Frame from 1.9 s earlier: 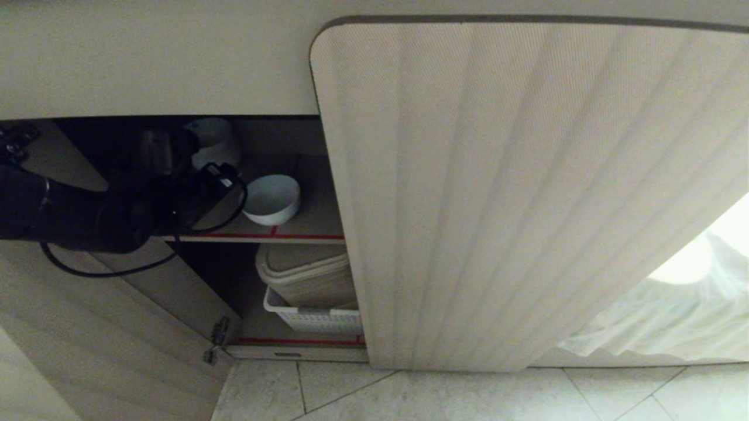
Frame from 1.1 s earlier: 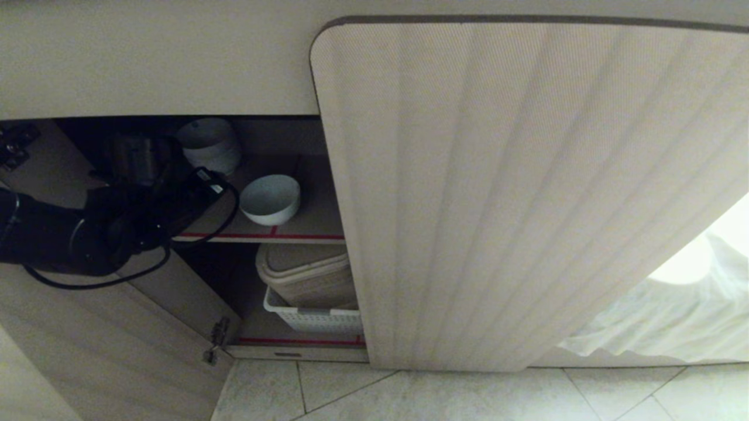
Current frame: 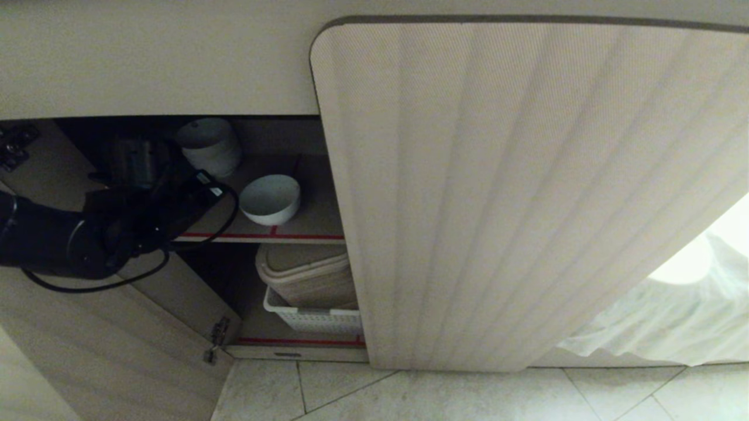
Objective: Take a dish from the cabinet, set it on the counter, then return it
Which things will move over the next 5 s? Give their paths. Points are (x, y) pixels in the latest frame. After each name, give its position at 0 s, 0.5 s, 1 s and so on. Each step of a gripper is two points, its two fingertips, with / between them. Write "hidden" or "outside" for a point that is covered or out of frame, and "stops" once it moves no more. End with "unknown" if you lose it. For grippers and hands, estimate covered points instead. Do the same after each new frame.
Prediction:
robot's left gripper: (198, 195)/(199, 194) (193, 213)/(194, 212) (178, 252)/(179, 251) (147, 303)/(150, 302) (104, 348)/(107, 348) (59, 414)/(62, 414) (54, 415)/(56, 415) outside outside outside outside

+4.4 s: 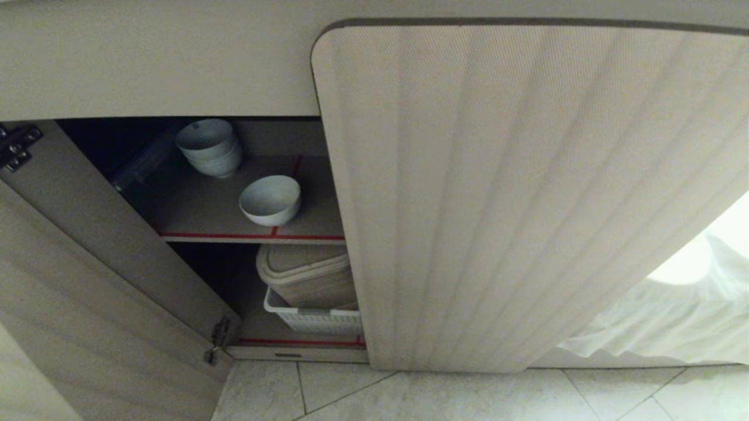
beige ribbed cabinet door: (21, 386) (21, 386) (26, 379) (31, 371) (38, 355) (60, 283) (77, 237) (84, 218) stops

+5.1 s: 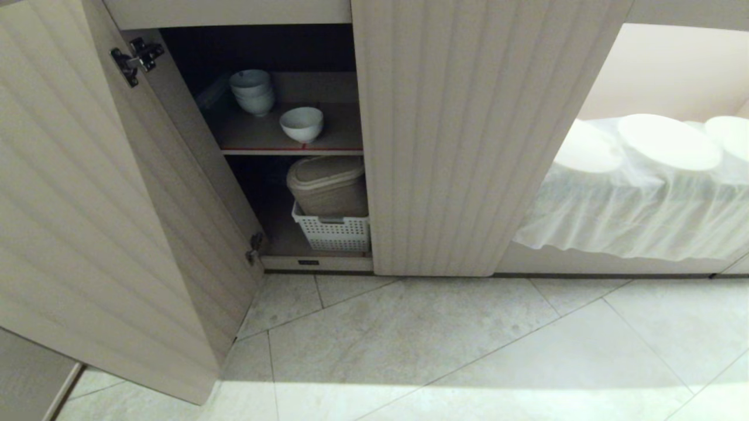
beige ribbed cabinet door: (84, 218) (84, 218) (84, 218) (84, 218) (84, 218) (87, 215) (102, 206) (133, 191) (154, 185) stops

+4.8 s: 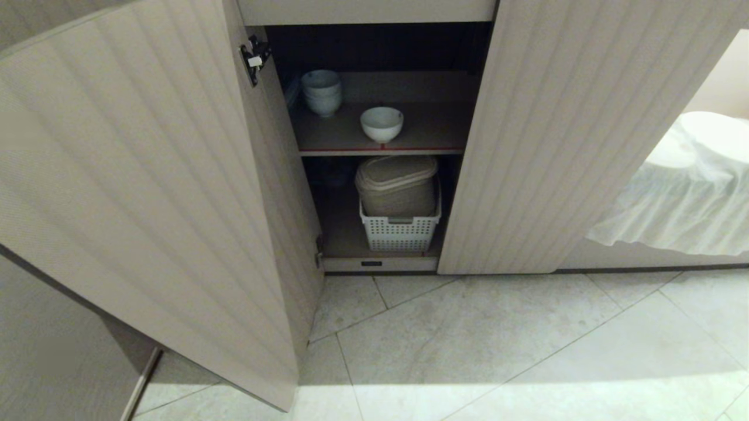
beige ribbed cabinet door: (154, 185) (154, 185) (154, 185) (154, 185) (154, 185) (154, 185) (155, 185) (156, 184) (157, 183) (162, 181) (174, 178)
robot's left gripper: outside outside outside outside outside outside outside (19, 217)/(21, 216) (50, 200)/(52, 199) (79, 195)/(81, 194) (105, 197)/(106, 197)

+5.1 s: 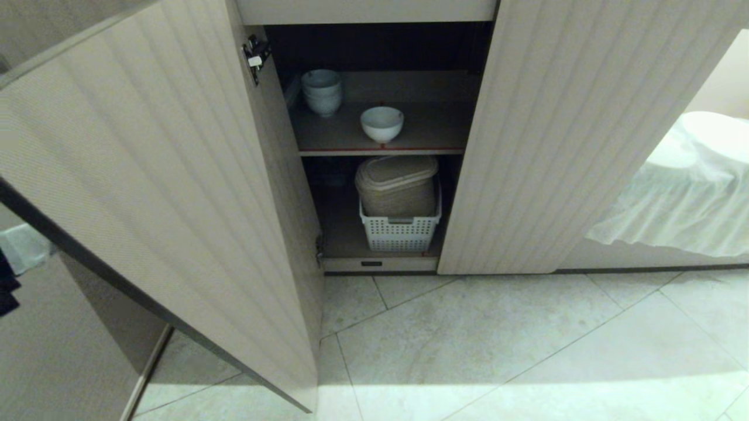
beige ribbed cabinet door: (176, 178) (199, 178) (232, 177) (279, 175) (320, 170) (345, 156) (369, 143) (382, 132) (384, 121) (381, 113) (372, 107)
robot's left gripper: (111, 198)/(112, 197) (152, 179)/(154, 178) (200, 168)/(201, 167) (238, 155)/(240, 154) (283, 127)/(284, 127) (340, 110)/(342, 109) (372, 97)/(373, 97) (386, 97)/(387, 97) (405, 89)/(406, 89) (402, 92)/(403, 92) (375, 91)/(376, 91)

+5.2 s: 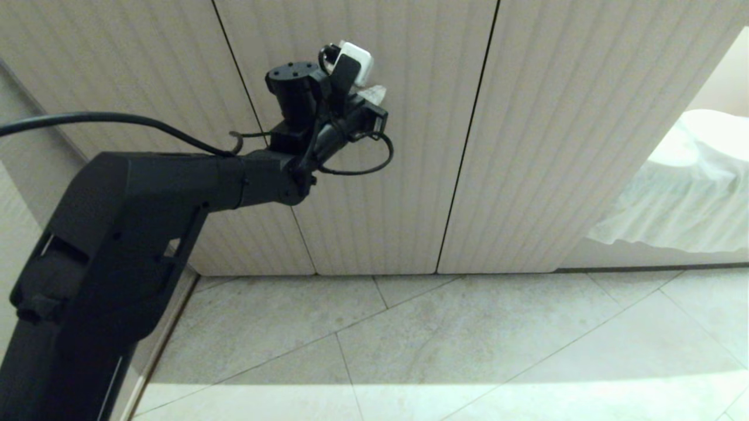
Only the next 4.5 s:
robot's left gripper: (365, 87)/(366, 88) (333, 70)/(335, 70) (286, 39)/(287, 40) (240, 131)/(241, 132) (182, 205)/(184, 206) (146, 297)/(148, 298) (97, 410)/(99, 410) outside outside outside

